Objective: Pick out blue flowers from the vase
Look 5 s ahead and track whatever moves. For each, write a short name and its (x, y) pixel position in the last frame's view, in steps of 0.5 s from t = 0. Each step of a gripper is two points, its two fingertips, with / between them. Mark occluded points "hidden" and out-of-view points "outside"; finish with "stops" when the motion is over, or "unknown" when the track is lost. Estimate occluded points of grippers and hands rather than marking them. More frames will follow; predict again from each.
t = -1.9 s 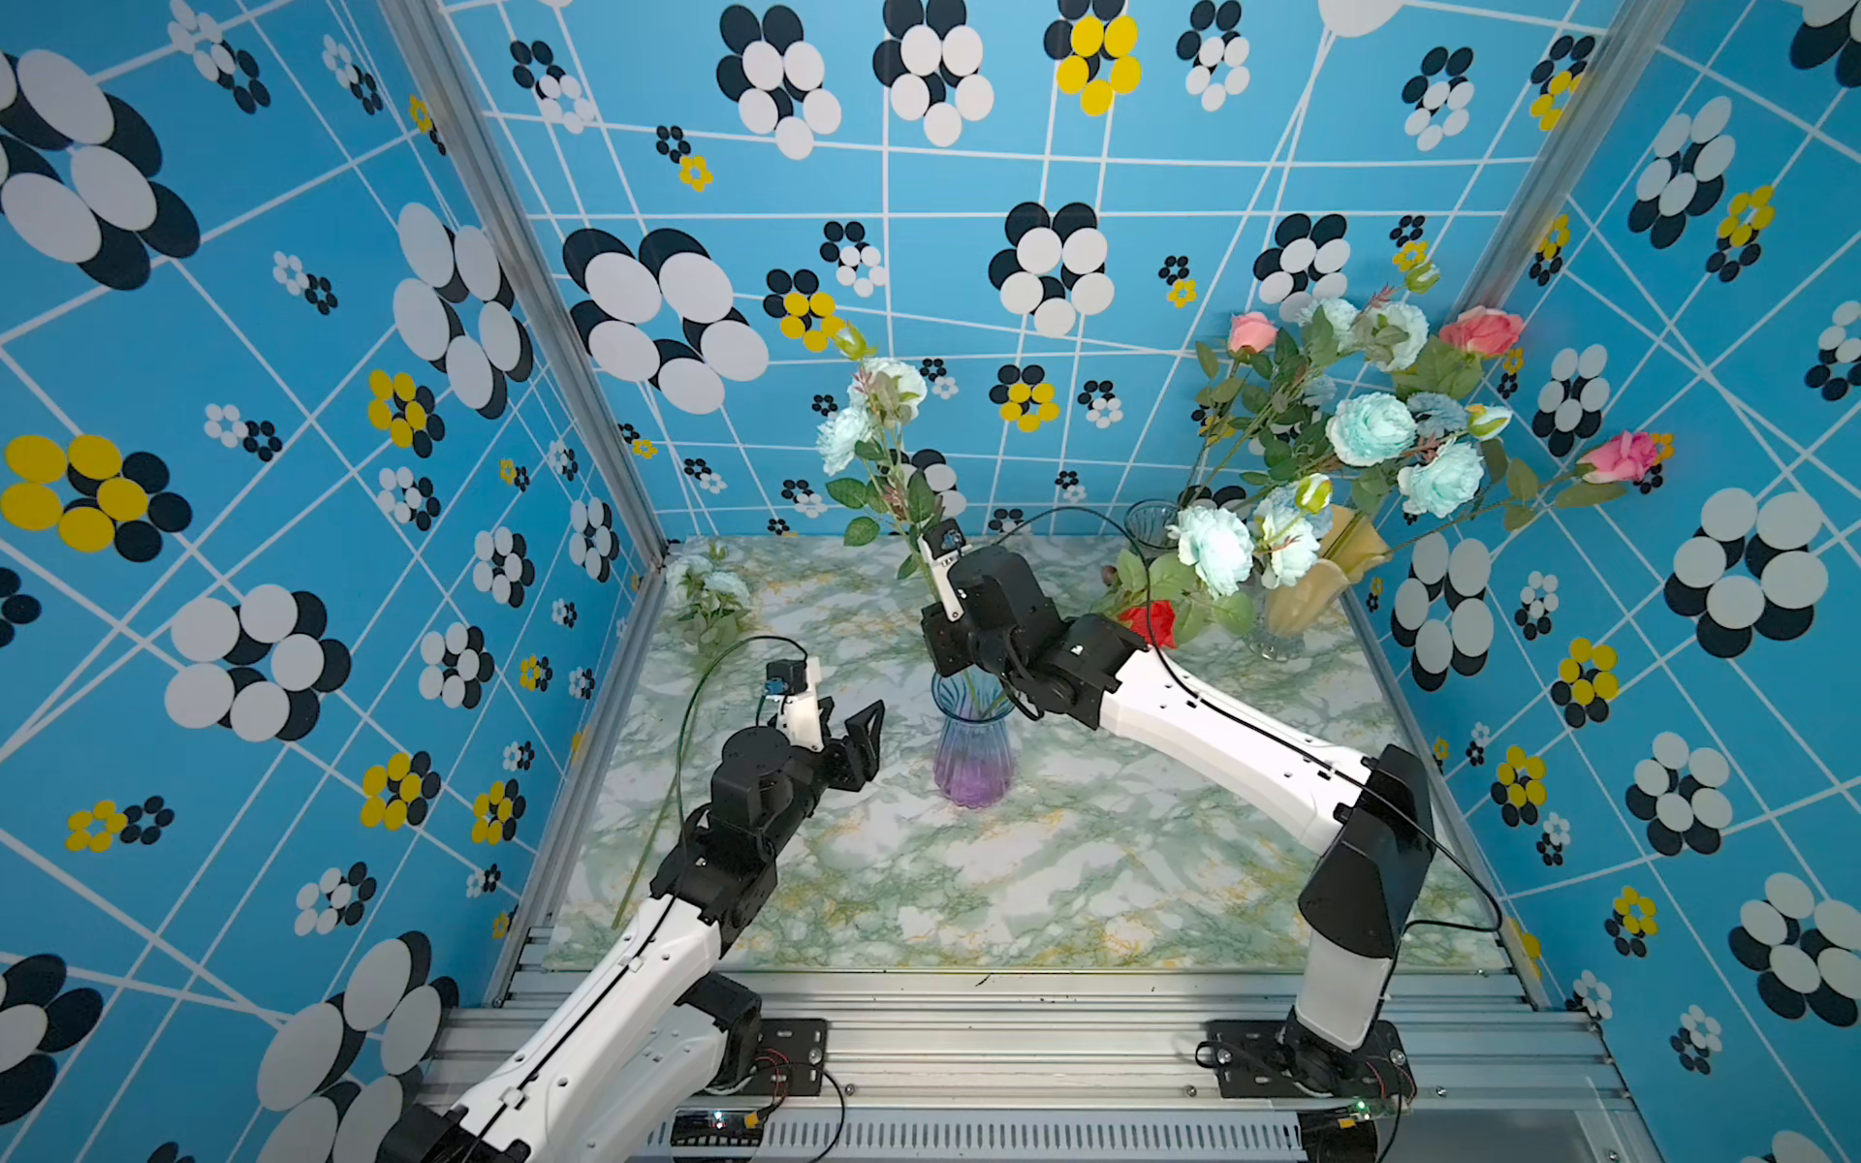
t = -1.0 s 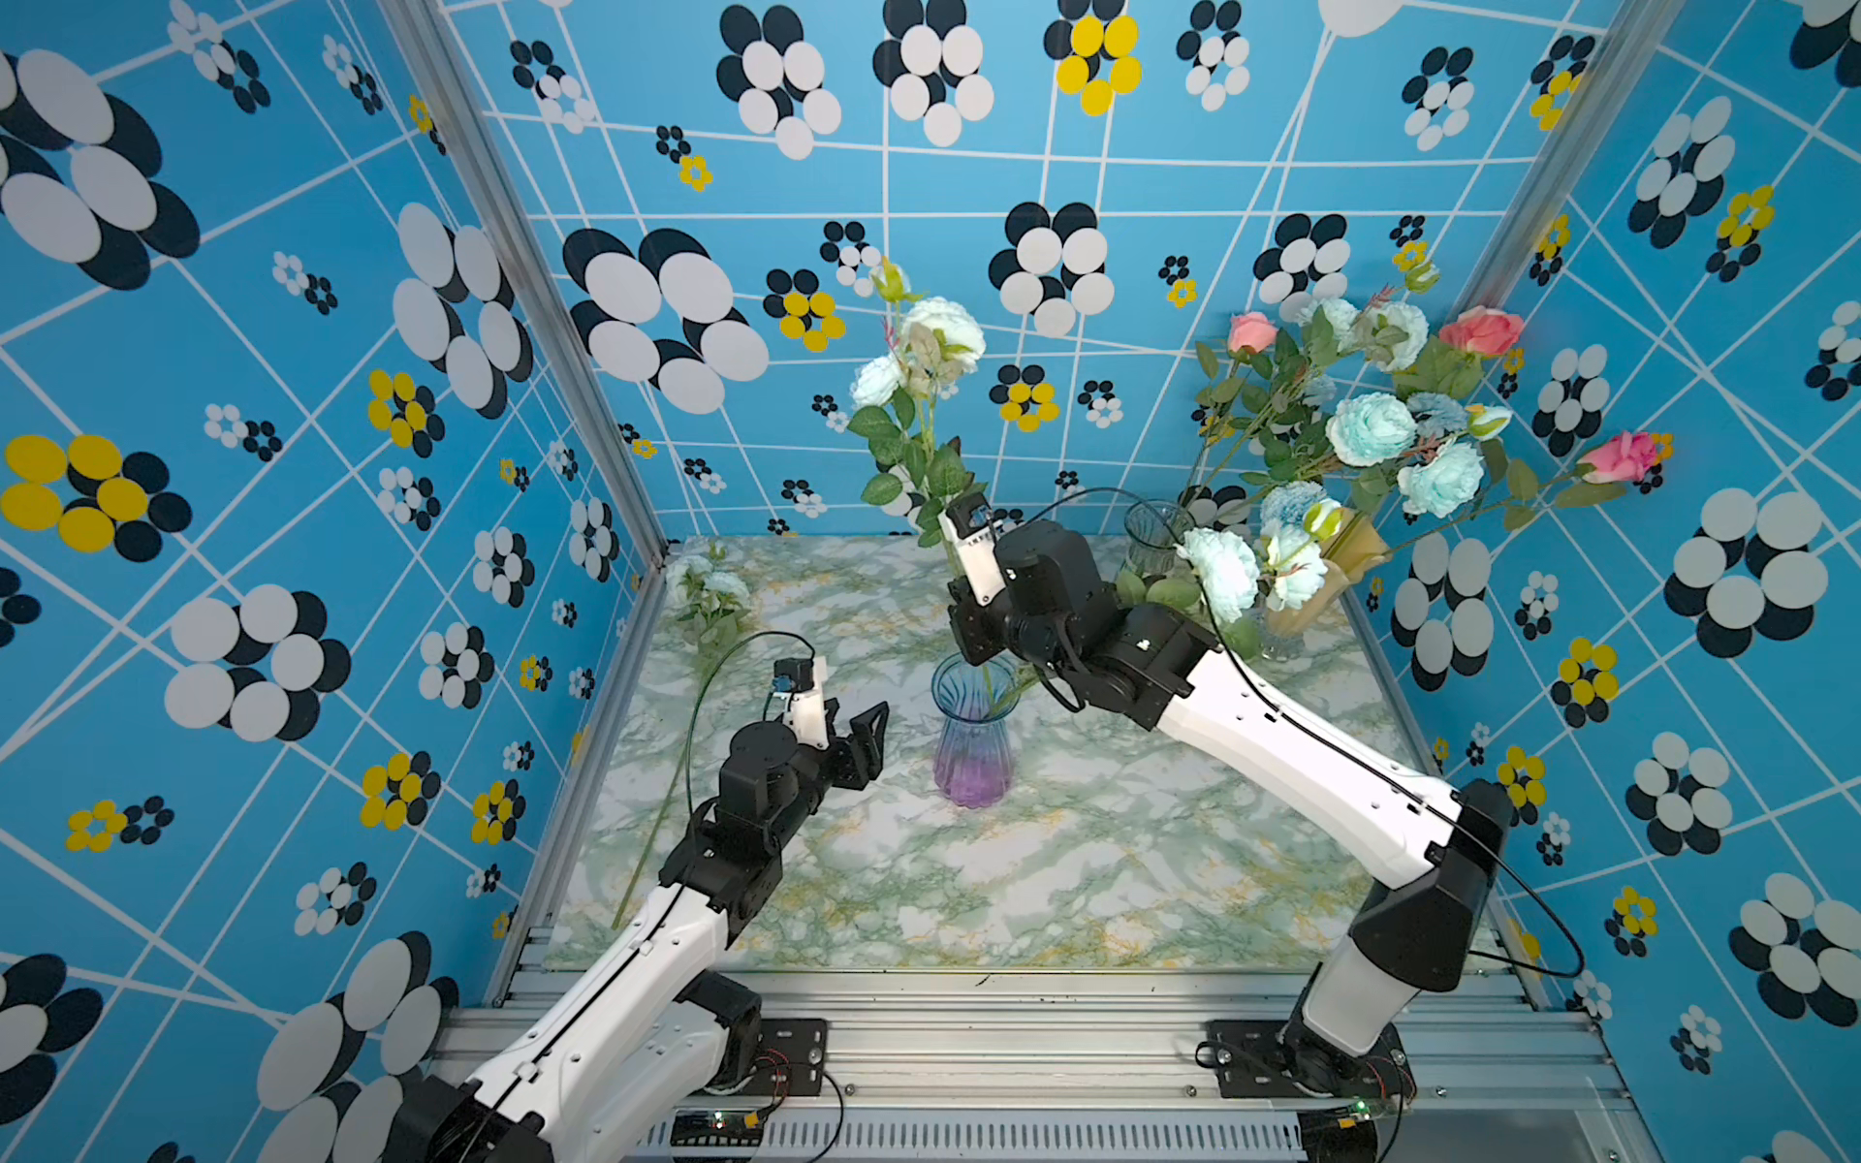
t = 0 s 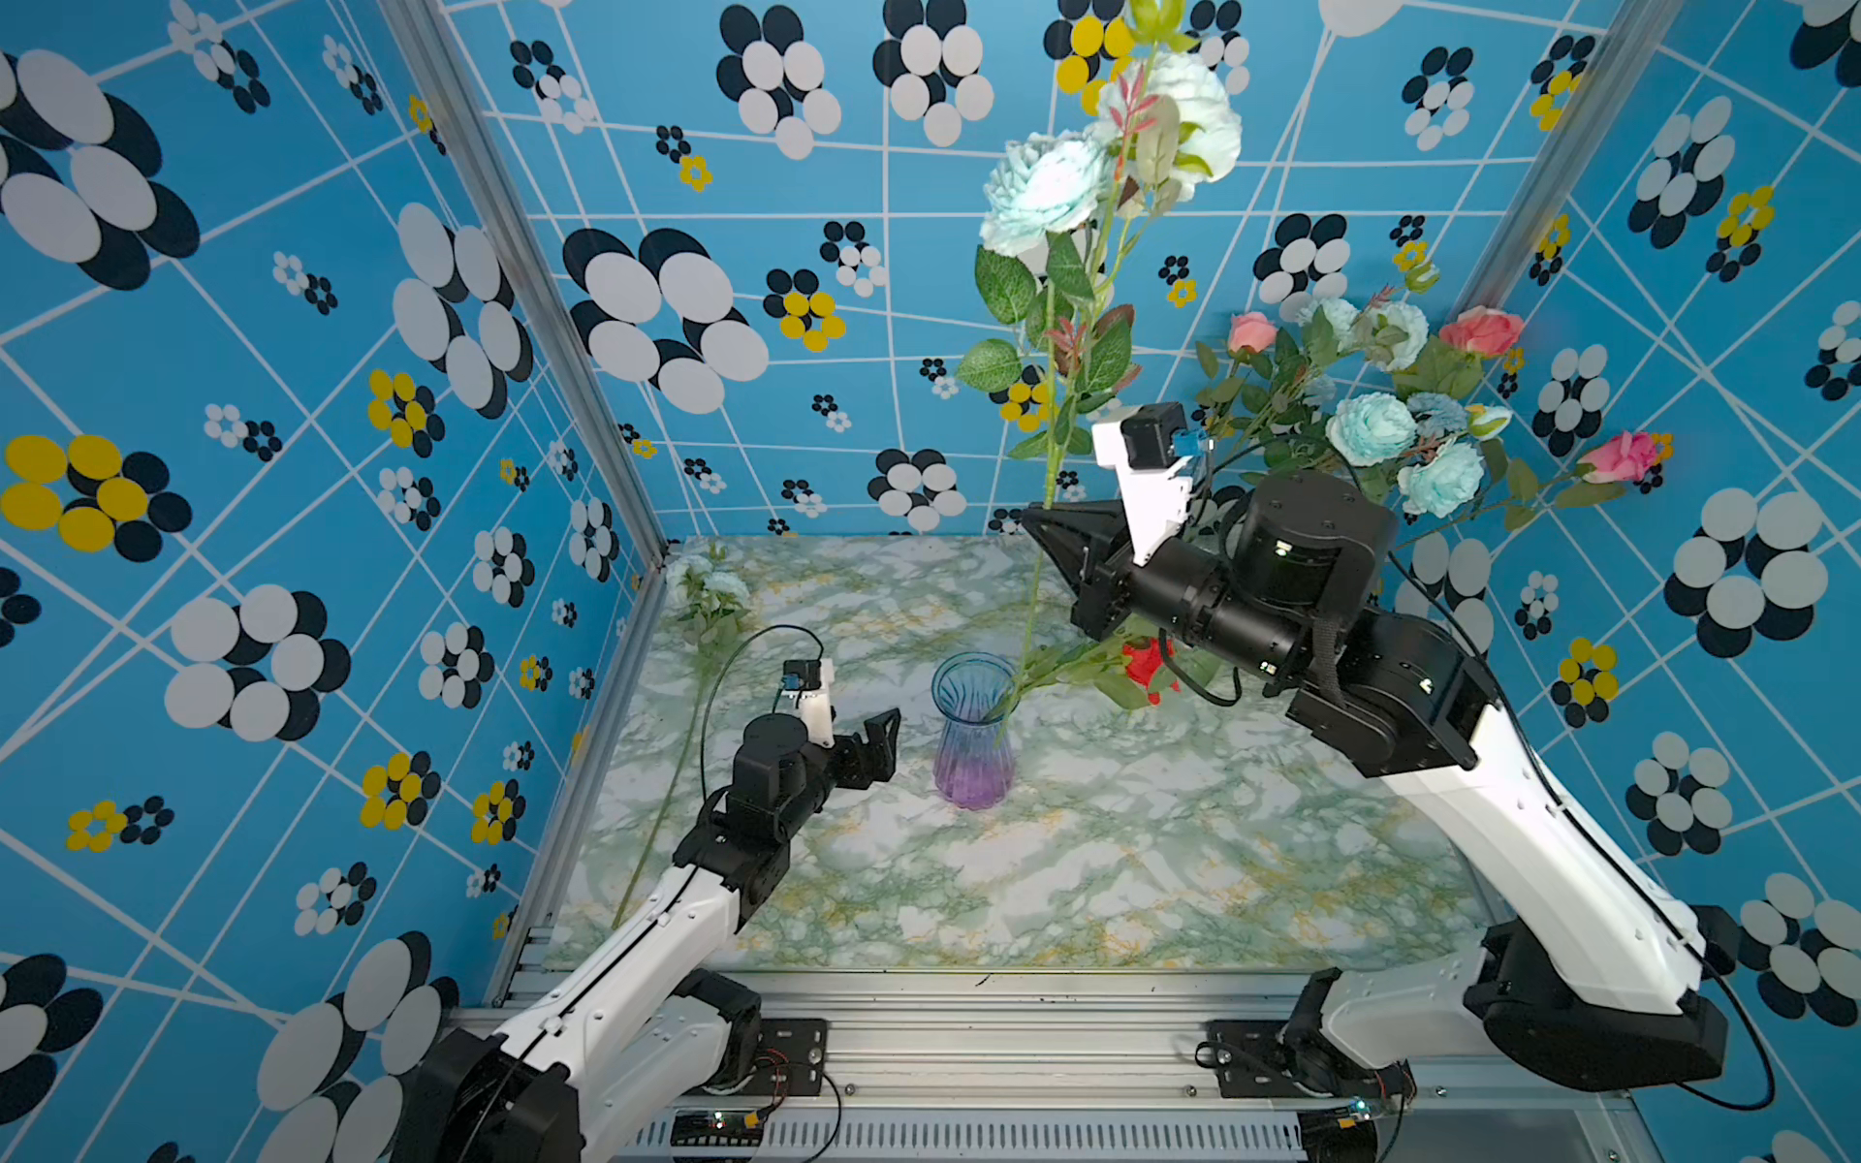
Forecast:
pale blue flower stem with small bud: (1082, 305) (1058, 349) (951, 518) (910, 541) (890, 541) (879, 541) (882, 543) (889, 546) (868, 530) (866, 524) (828, 581)
pale blue flower stem with large bud: (1157, 640) (1157, 640) (1154, 619) (1142, 608) stops
robot's left gripper: (835, 711)/(897, 714) (830, 709)/(896, 711) (834, 678)/(885, 685) (888, 663)/(917, 680) (914, 668)/(932, 678) (924, 670)/(937, 677) (925, 668)/(931, 671) (932, 668)/(935, 669) (906, 651)/(909, 652) (876, 633)/(880, 635) (823, 646)/(827, 647)
robot's right gripper: (1026, 516)/(1029, 513) (1008, 555)/(1012, 552) (948, 633)/(951, 630) (907, 635)/(909, 633) (892, 635)/(894, 633) (893, 643)/(895, 641) (897, 644)/(899, 642) (905, 644)/(907, 641) (949, 682)/(971, 654) (1016, 762)/(1057, 709) (1060, 799)/(1114, 747)

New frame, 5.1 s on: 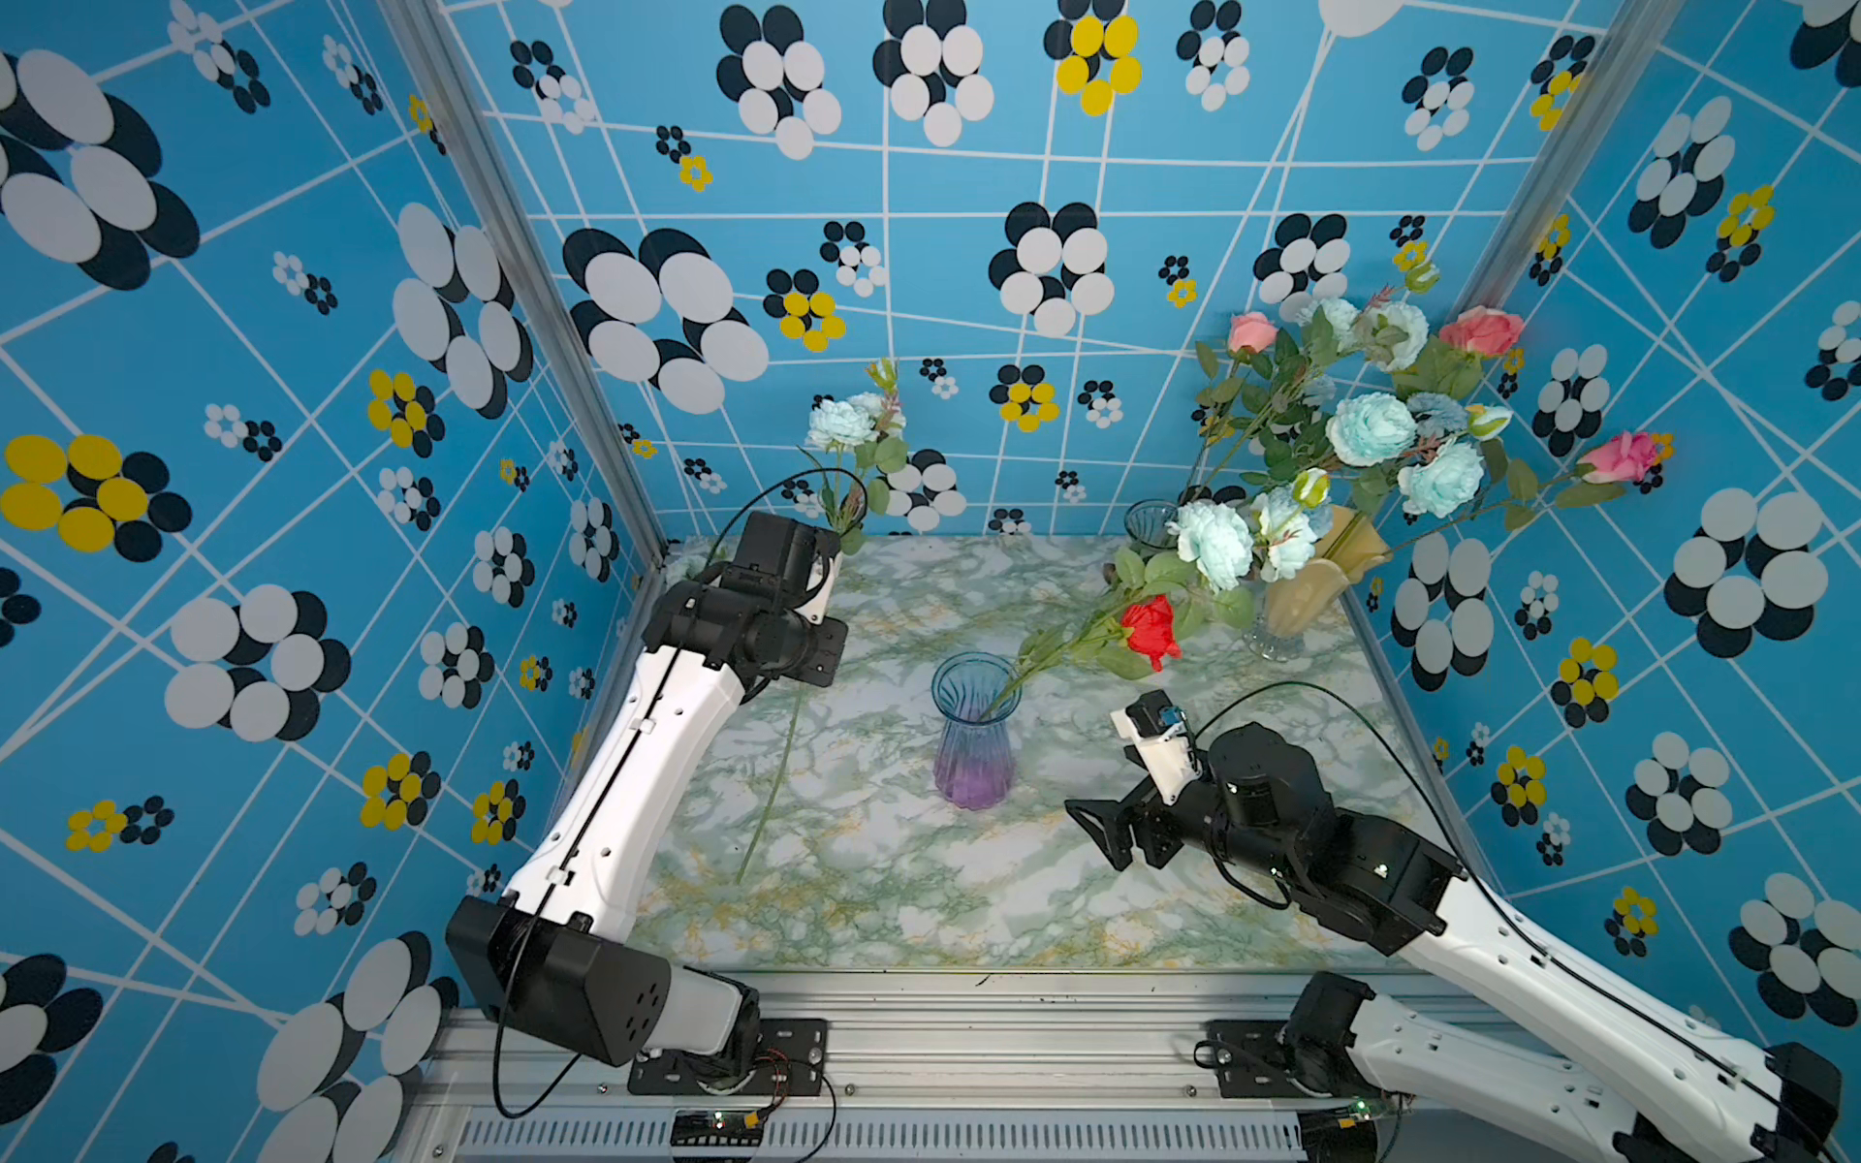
pale blue flower stem with small bud: (820, 593) (802, 624) (784, 656) (769, 677) stops
robot's left gripper: (813, 647)/(817, 649) (792, 677)/(796, 678) (775, 697)/(779, 698) (762, 695)/(765, 696) (750, 697)/(754, 698) (737, 676)/(763, 684) (785, 621)/(841, 628) (767, 640)/(809, 639) (764, 656)/(792, 656) (773, 667)/(792, 667) (774, 675)/(778, 675)

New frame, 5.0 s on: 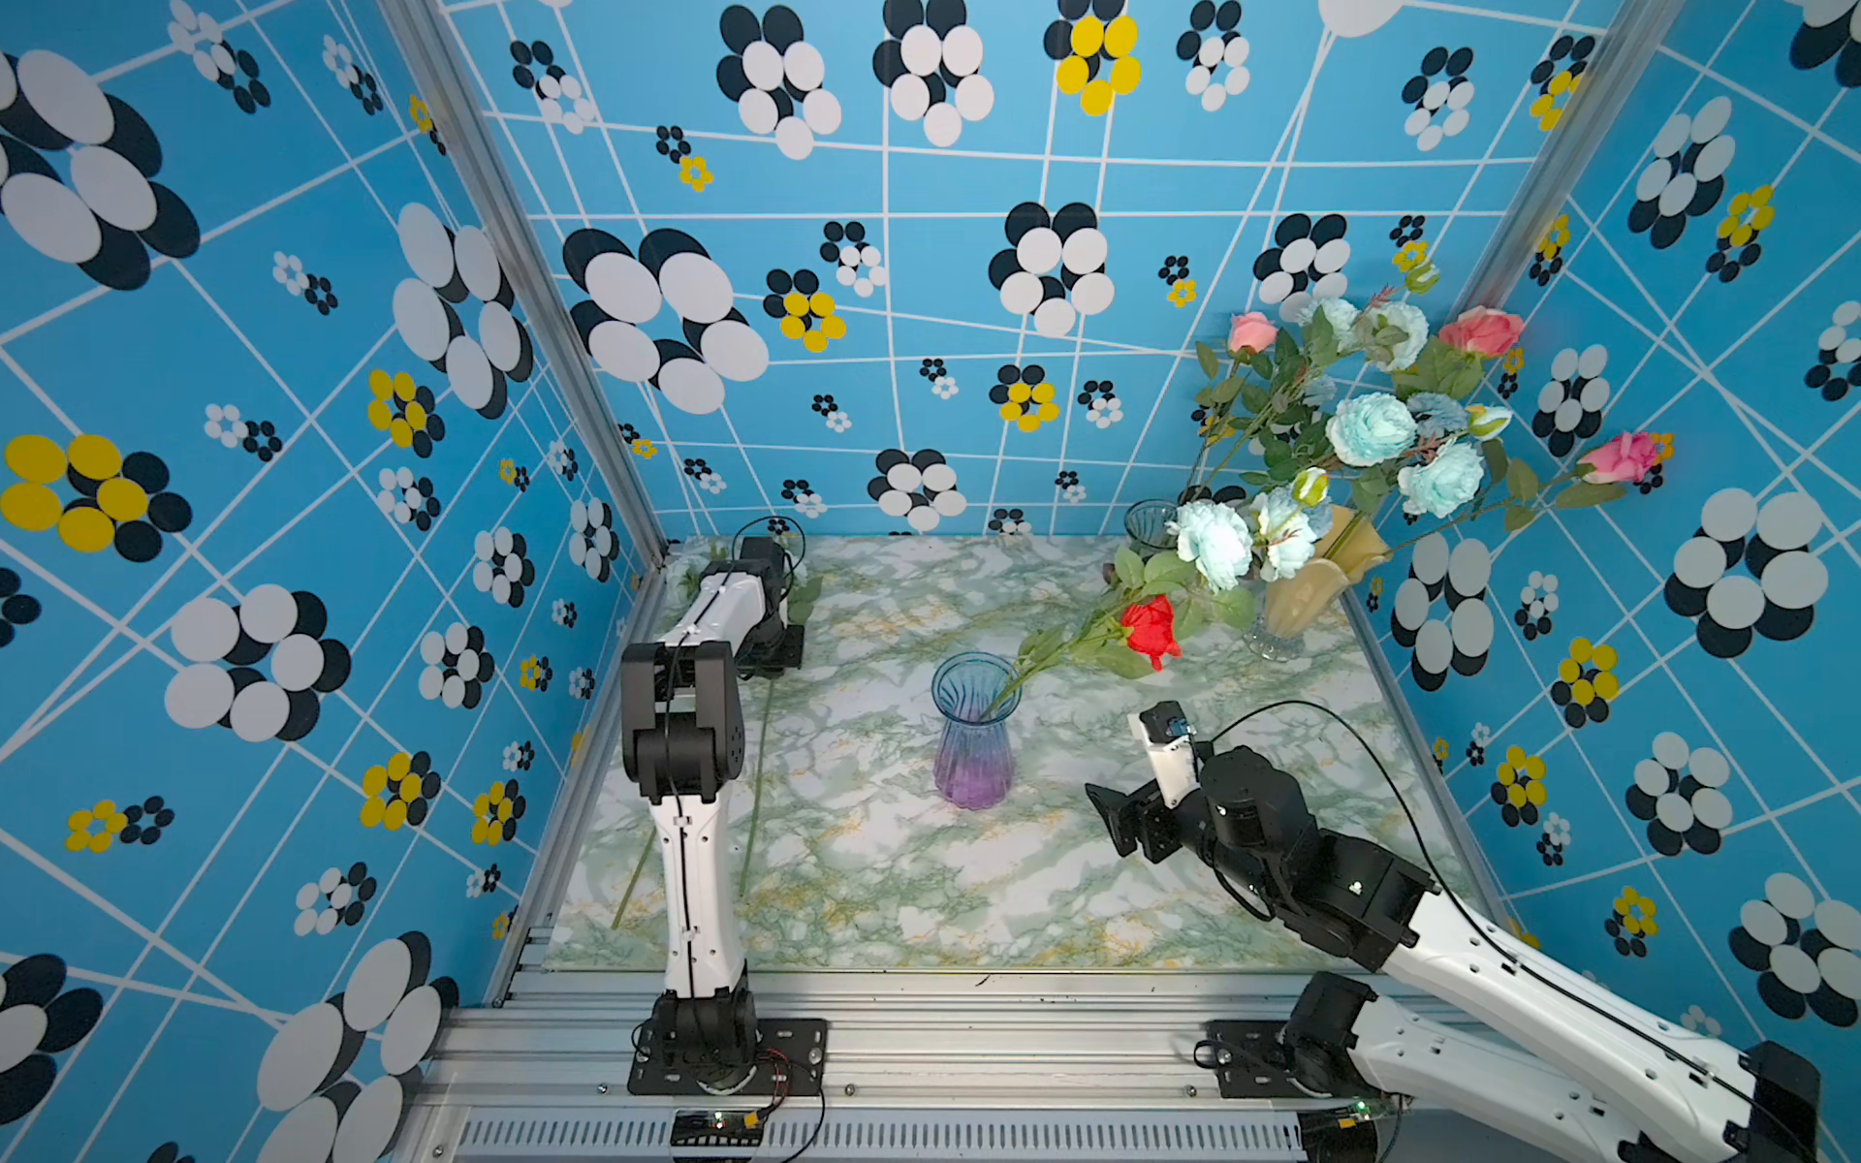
robot's left gripper: (774, 675)/(778, 675) (753, 692)/(757, 692) (732, 670)/(763, 674) (792, 620)/(846, 624) (852, 708)/(903, 723) (849, 726)/(897, 738) (857, 709)/(904, 721) (866, 715)/(912, 727) stops
robot's right gripper: (1090, 787)/(1150, 750) (1095, 784)/(1155, 747) (1094, 784)/(1155, 748) (1100, 779)/(1163, 744) (1105, 756)/(1159, 739) (1068, 702)/(1104, 690) (1066, 659)/(1100, 649) (1063, 649)/(1091, 645) (1054, 630)/(1071, 627) (1049, 631)/(1063, 628) (1044, 634)/(1048, 633)

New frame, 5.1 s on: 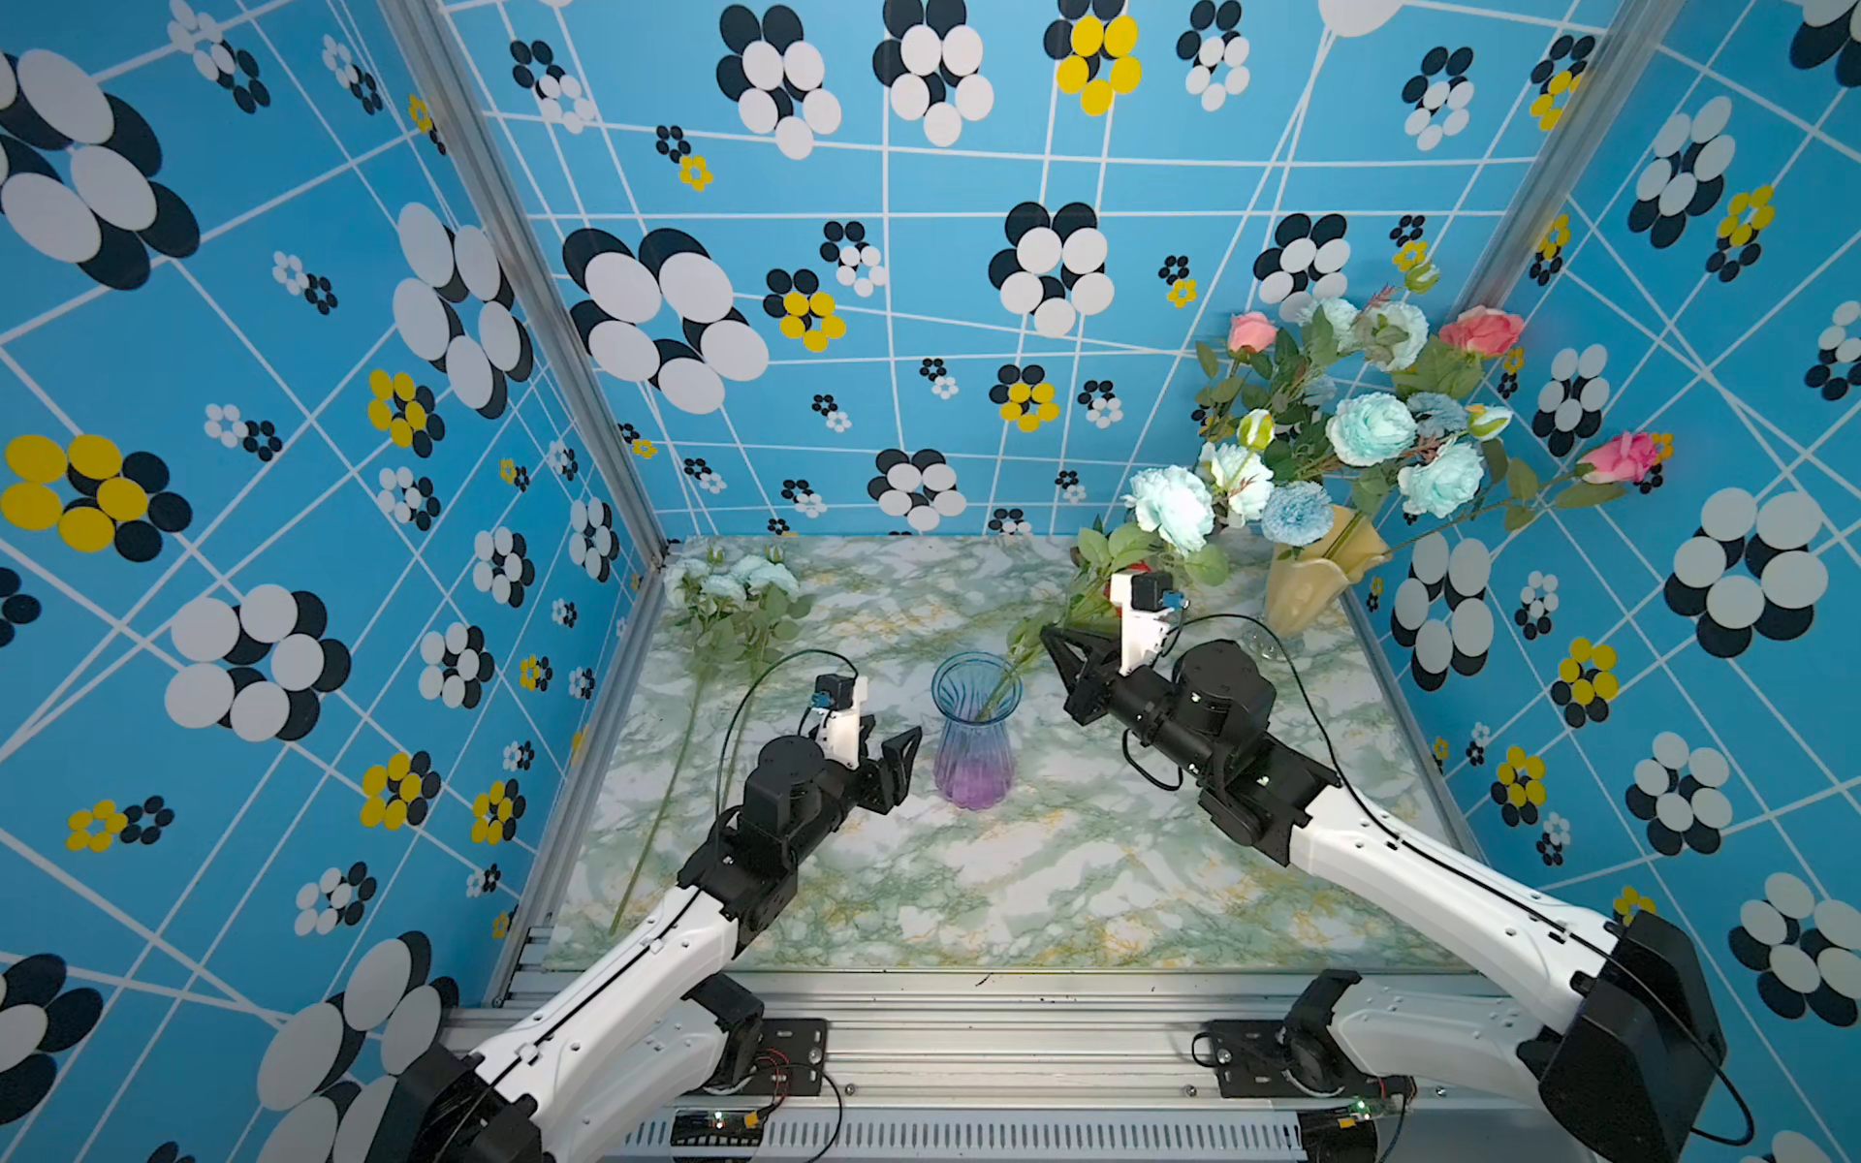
pale blue flower stem with large bud: (1122, 576) (1160, 502) (1233, 423) (1212, 423) (1120, 474) (1003, 518) (963, 537) (947, 554) (924, 562) (907, 541) (877, 572)
robot's left gripper: (875, 720)/(919, 732) (875, 720)/(920, 732) (874, 719)/(919, 732) (858, 716)/(910, 728) (827, 668)/(893, 687) (903, 680)/(941, 704) (928, 651)/(953, 666) (936, 665)/(948, 672) (925, 665)/(928, 667) (893, 642)/(897, 644) (859, 631)/(863, 632)
robot's right gripper: (1043, 631)/(1047, 630) (1063, 574)/(1067, 572) (1104, 534)/(1108, 532) (1114, 529)/(1117, 526) (1037, 582)/(1040, 579) (947, 596)/(949, 594) (933, 625)/(935, 622) (923, 642)/(925, 639) (920, 655)/(937, 635) (1004, 727)/(1041, 677) (1109, 788)/(1166, 742)

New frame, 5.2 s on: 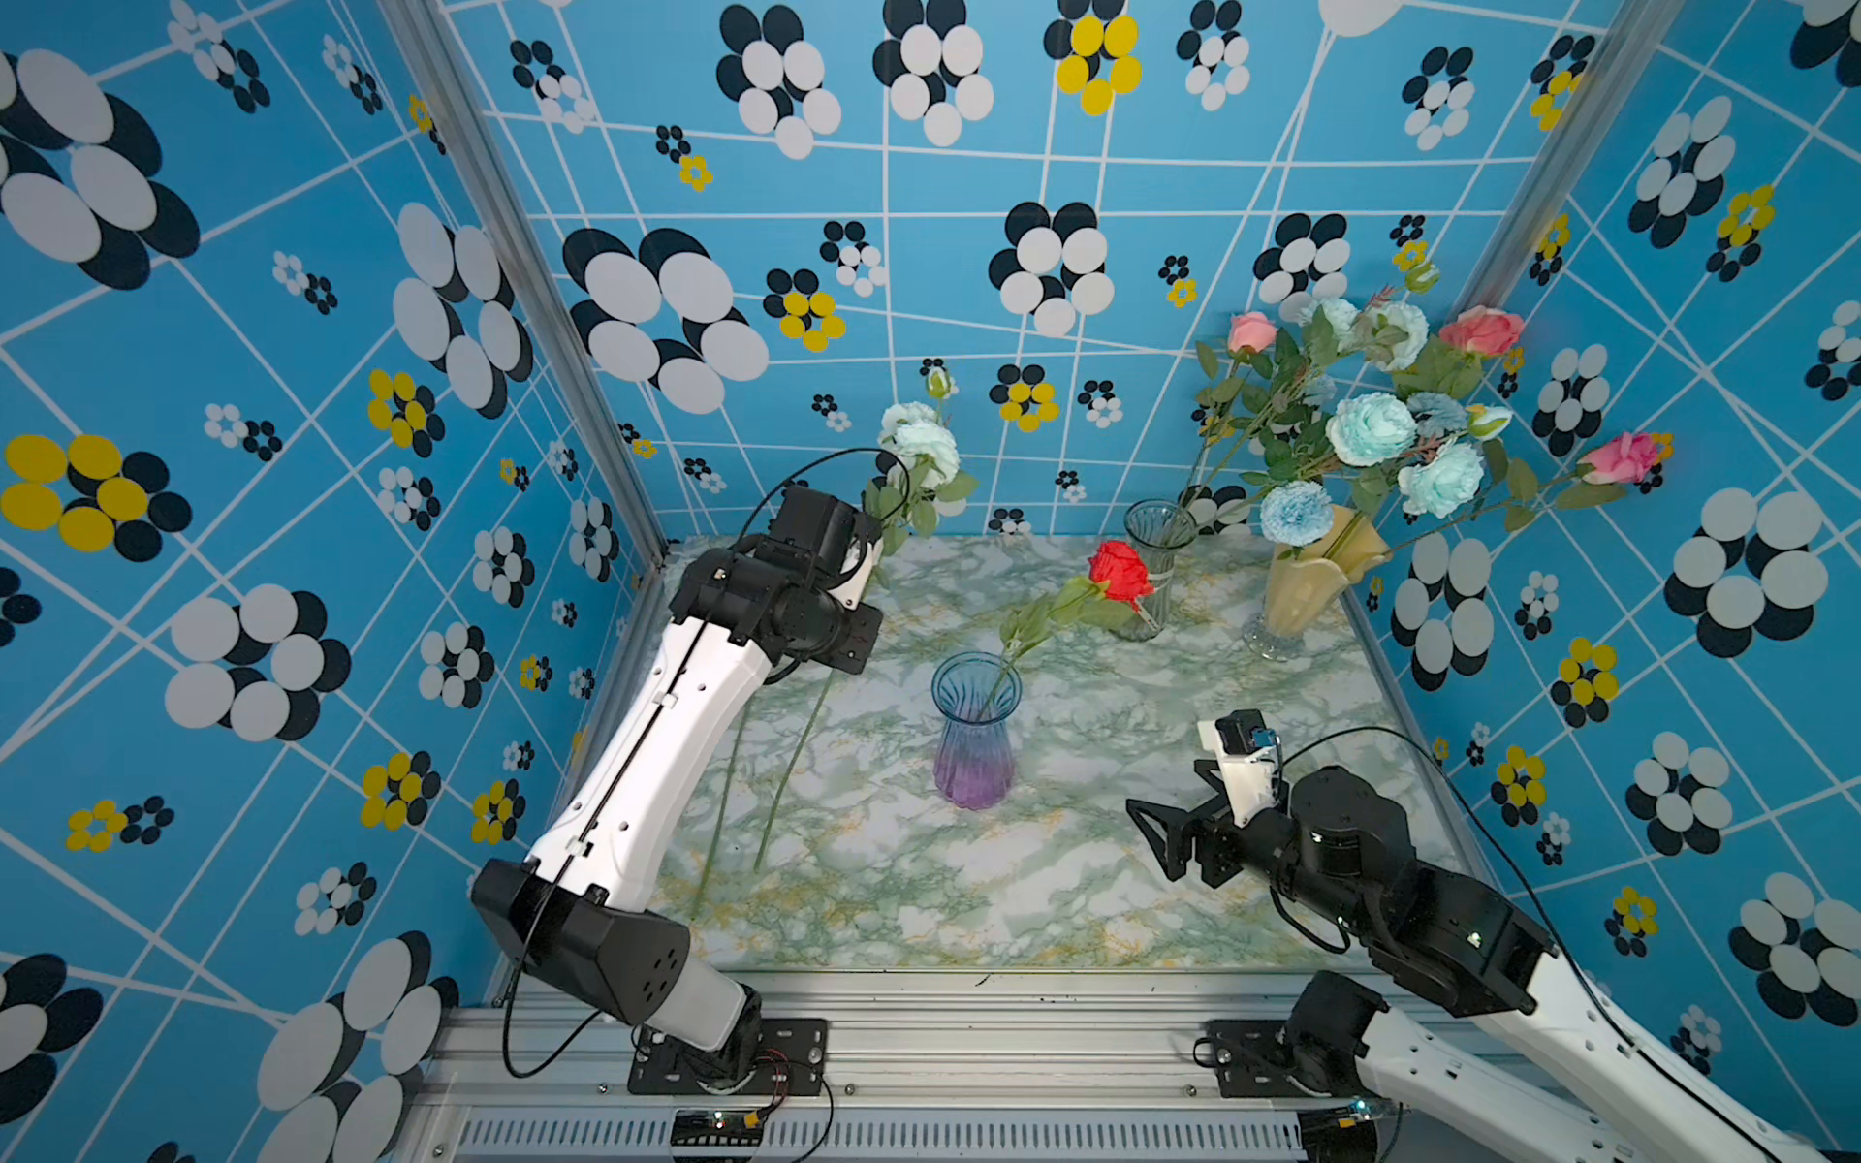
pale blue flower stem with large bud: (864, 590) (820, 651) (808, 683) (797, 691) (789, 697) stops
robot's left gripper: (849, 637)/(853, 639) (823, 665)/(826, 666) (818, 693)/(821, 693) (797, 703)/(801, 704) (792, 706)/(795, 707) (779, 704)/(789, 706) (781, 659)/(817, 661) (837, 613)/(880, 611) (898, 639)/(941, 644) (929, 669)/(972, 682) (933, 685)/(968, 700)

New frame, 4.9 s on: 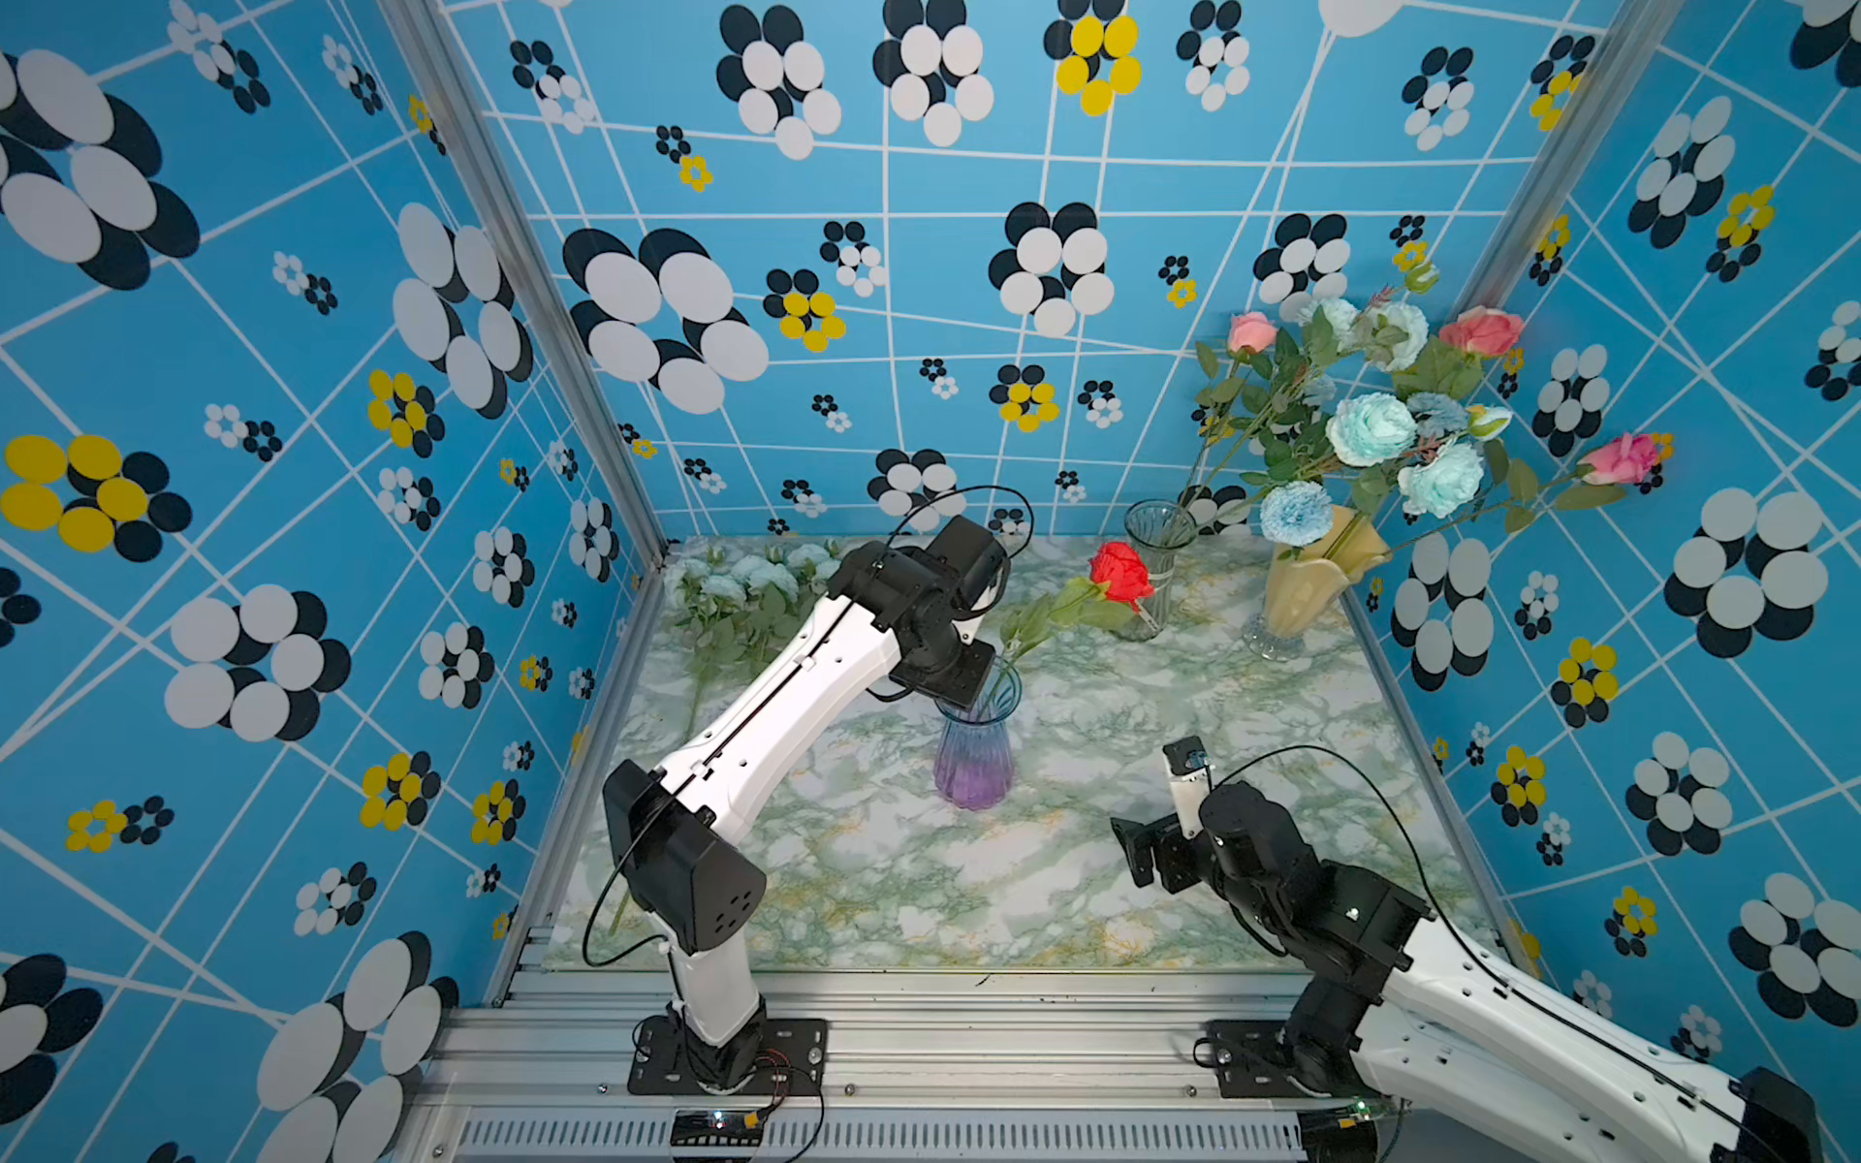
red rose: (1058, 634) (1066, 642) (1074, 649) (1082, 657) (1003, 584) (969, 563) (939, 605) (950, 568) (959, 537) stops
blue and purple glass vase: (974, 730) (974, 720) (974, 710) (974, 701) (913, 611) (894, 591) (888, 587) stops
robot's left gripper: (935, 681)/(973, 697) (932, 693)/(964, 707) (947, 691)/(963, 696) (952, 663)/(961, 665) (889, 581)/(896, 580) (862, 572)/(881, 570) (843, 576)/(883, 571) (838, 541)/(883, 537) (808, 530)/(866, 527) (867, 653)/(929, 671) (933, 709)/(985, 733)
robot's right gripper: (1115, 822)/(1184, 793) (1116, 821)/(1185, 793) (1116, 821)/(1185, 792) (1116, 821)/(1185, 792) (1116, 821)/(1184, 793) (1115, 823)/(1183, 794) (1114, 824)/(1183, 795) (1114, 824)/(1183, 795) (1123, 814)/(1191, 788) (1136, 805)/(1207, 784) (1133, 649)/(1205, 632)

